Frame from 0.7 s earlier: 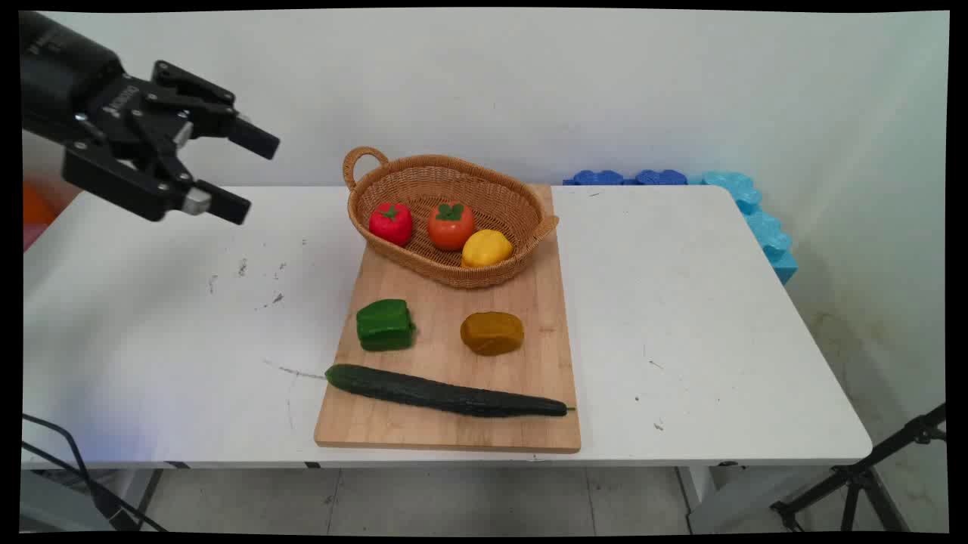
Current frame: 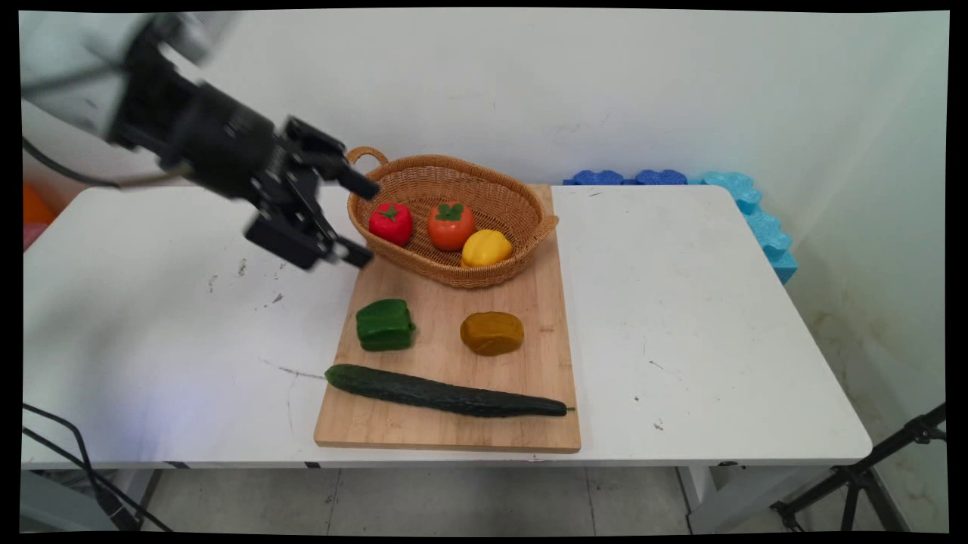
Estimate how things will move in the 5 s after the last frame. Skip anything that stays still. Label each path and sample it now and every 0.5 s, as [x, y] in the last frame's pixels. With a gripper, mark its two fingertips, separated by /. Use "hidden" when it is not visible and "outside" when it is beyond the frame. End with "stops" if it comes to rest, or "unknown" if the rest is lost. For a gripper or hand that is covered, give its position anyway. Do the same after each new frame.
dark green cucumber: [442, 394] [442, 394] [442, 394] [442, 394] [442, 394] [443, 388] [445, 371] [446, 286] [447, 201] [445, 158] [441, 164]
robot gripper: [377, 192]/[369, 260] [396, 272]/[385, 343] [409, 319]/[395, 388] [418, 347]/[403, 413] [423, 360]/[411, 420] [423, 363]/[415, 406] [422, 355]/[419, 384] [422, 276]/[423, 303] [422, 198]/[426, 222] [423, 158]/[429, 180] [426, 163]/[432, 183]

